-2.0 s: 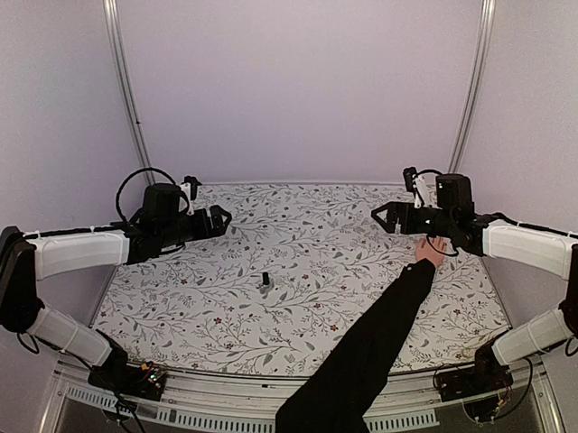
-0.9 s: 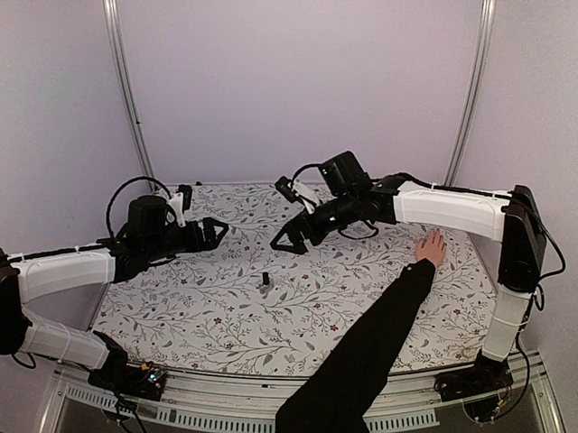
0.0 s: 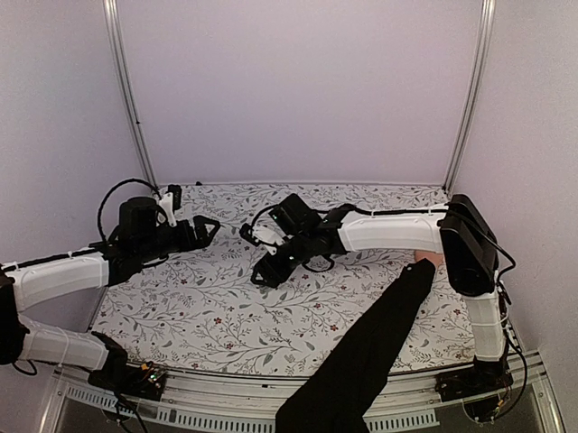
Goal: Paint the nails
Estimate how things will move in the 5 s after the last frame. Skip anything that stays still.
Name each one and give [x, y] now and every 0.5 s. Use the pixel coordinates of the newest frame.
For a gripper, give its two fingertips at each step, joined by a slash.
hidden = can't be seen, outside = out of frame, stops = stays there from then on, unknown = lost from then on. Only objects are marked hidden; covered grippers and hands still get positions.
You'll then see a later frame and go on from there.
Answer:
clear nail polish bottle with black cap: [266, 282] [266, 282] [265, 283] [275, 261] [288, 244] [297, 244] [301, 243] stops
robot's left gripper: [194, 230]/[219, 225] [194, 232]/[219, 227] [188, 232]/[214, 224] [185, 233]/[209, 223] [241, 235]/[262, 250] [292, 242]/[308, 267] [297, 241]/[308, 257] [301, 249]/[310, 262] [300, 241]/[309, 252] [300, 241]/[309, 252] [302, 246]/[305, 252]
robot's right gripper: [253, 280]/[266, 266] [258, 284]/[267, 274] [262, 280]/[264, 277] [272, 265]/[275, 262] [296, 229]/[299, 226] [301, 237]/[304, 234] stops

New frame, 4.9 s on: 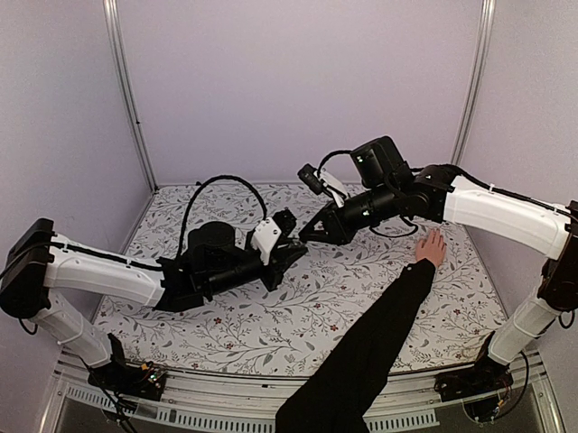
clear nail polish bottle with black cap: [301, 241] [304, 244] [307, 247] [303, 241] [296, 224] [300, 225] [298, 222] [297, 221] [297, 226] [299, 231] [300, 232]
robot's left gripper: [302, 245]/[306, 250] [307, 250]/[310, 256] [313, 259]/[314, 266] [306, 248]/[308, 256] [297, 232]/[300, 238] [302, 234]/[306, 239] [299, 227]/[303, 232] [301, 228]/[304, 233] [302, 236]/[303, 242] [304, 242]/[305, 249] [307, 239]/[308, 248]
robot's right gripper: [302, 235]/[304, 232] [307, 239]/[309, 236] [310, 247]/[311, 243] [301, 230]/[308, 204] [316, 202]/[332, 178] [298, 203]/[312, 190] [292, 209]/[301, 203] [292, 213]/[295, 210] [290, 220]/[292, 216] [292, 225]/[293, 221] [293, 224]/[295, 219]

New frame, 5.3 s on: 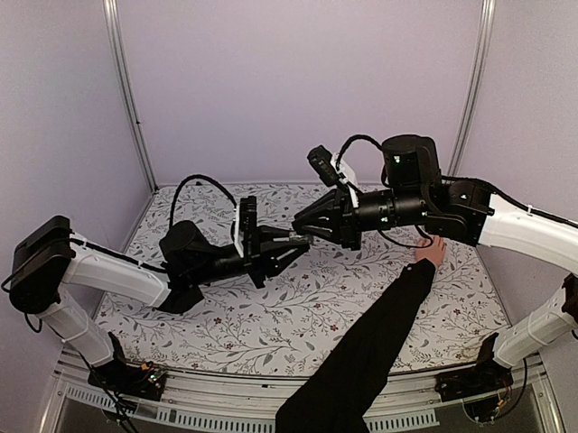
clear nail polish bottle with black cap: [301, 232] [301, 247] [299, 243] [302, 232] [306, 220] [309, 220] [308, 229] [308, 249] [305, 247] [303, 231] [305, 222]
robot's left gripper: [308, 240]/[309, 247] [309, 256]/[307, 264] [308, 256]/[307, 264] [312, 230]/[315, 236] [311, 225]/[316, 231] [311, 226]/[315, 232] [312, 234]/[315, 240] [314, 263]/[311, 271] [311, 263]/[309, 271] [303, 229]/[305, 235] [308, 228]/[313, 233]
robot's right gripper: [294, 225]/[296, 220] [295, 242]/[295, 236] [302, 249]/[297, 226] [301, 217]/[311, 199] [299, 213]/[307, 206] [303, 210]/[306, 208] [301, 218]/[303, 214] [303, 245]/[301, 239] [308, 251]/[301, 230] [307, 214]/[316, 195] [298, 216]/[308, 208]

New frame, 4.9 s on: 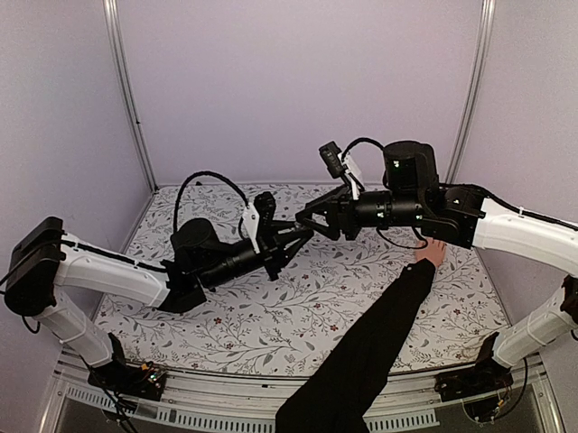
clear nail polish bottle with black cap: [304, 222] [305, 221] [304, 221] [305, 232] [308, 251] [306, 260] [309, 239] [315, 211] stops
robot's left gripper: [308, 226]/[312, 232] [306, 227]/[311, 233] [306, 227]/[311, 233] [309, 236]/[310, 243] [314, 262]/[311, 270] [315, 270]/[310, 278] [311, 235]/[311, 243] [315, 214]/[320, 220] stops
robot's right gripper: [298, 216]/[309, 207] [299, 214]/[306, 209] [301, 213]/[304, 211] [301, 220]/[302, 216] [307, 244]/[304, 238] [312, 257]/[304, 242] [311, 235]/[305, 204] [303, 194]/[316, 183] [307, 197]/[318, 192] [310, 196]/[314, 195] [308, 199]/[311, 197]

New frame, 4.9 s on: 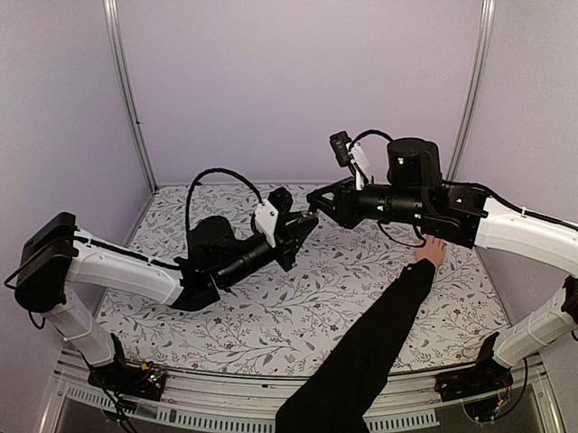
clear nail polish bottle with black cap: [312, 209] [313, 223] [311, 248] [311, 255] [310, 238] [314, 218] [318, 208] [317, 213] [313, 232] [313, 254] [307, 256]
robot's left gripper: [312, 216]/[318, 221] [317, 230]/[318, 237] [316, 259]/[313, 267] [317, 267]/[313, 274] [313, 241]/[312, 248] [317, 215]/[321, 221] [317, 214]/[323, 219] [318, 218]/[323, 224] [319, 241]/[319, 248] [319, 265]/[315, 272] [312, 265]/[307, 273]
robot's right gripper: [308, 198]/[312, 196] [309, 209]/[312, 205] [308, 236]/[307, 230] [310, 246]/[307, 238] [314, 234]/[314, 205] [312, 203]/[323, 192] [313, 198]/[317, 196] [312, 202]/[314, 199] [309, 221]/[310, 216] [311, 245]/[308, 239] [318, 250]/[306, 221]

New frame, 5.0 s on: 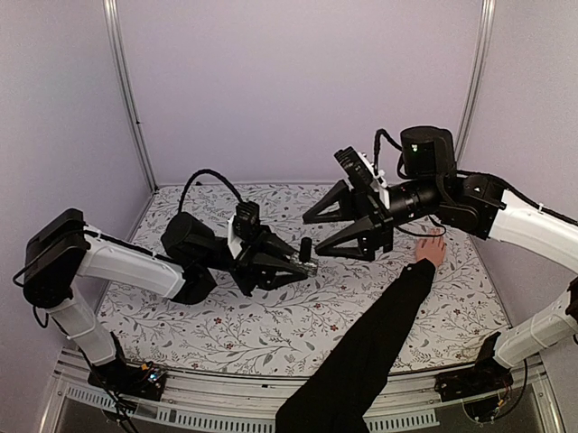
clear nail polish bottle with black cap: [306, 256] [307, 210] [318, 206] [325, 204] [325, 207] [321, 220] [318, 238] [317, 238] [316, 218] [314, 209] [315, 211]
robot's left gripper: [311, 264]/[307, 272] [311, 220]/[313, 227] [318, 213]/[323, 218] [324, 212]/[331, 216] [325, 213]/[331, 218] [324, 226]/[326, 233] [325, 251]/[323, 259] [325, 251]/[323, 259] [319, 226]/[321, 233] [317, 215]/[321, 220] [314, 218]/[319, 223]
robot's right gripper: [318, 249]/[306, 218] [313, 217]/[317, 189] [311, 189]/[325, 178] [311, 191]/[318, 187] [314, 192]/[317, 190] [308, 204]/[310, 200] [308, 230]/[306, 224] [309, 234]/[306, 222] [313, 208]/[324, 184] [309, 196]/[322, 187] [309, 199]/[319, 195]

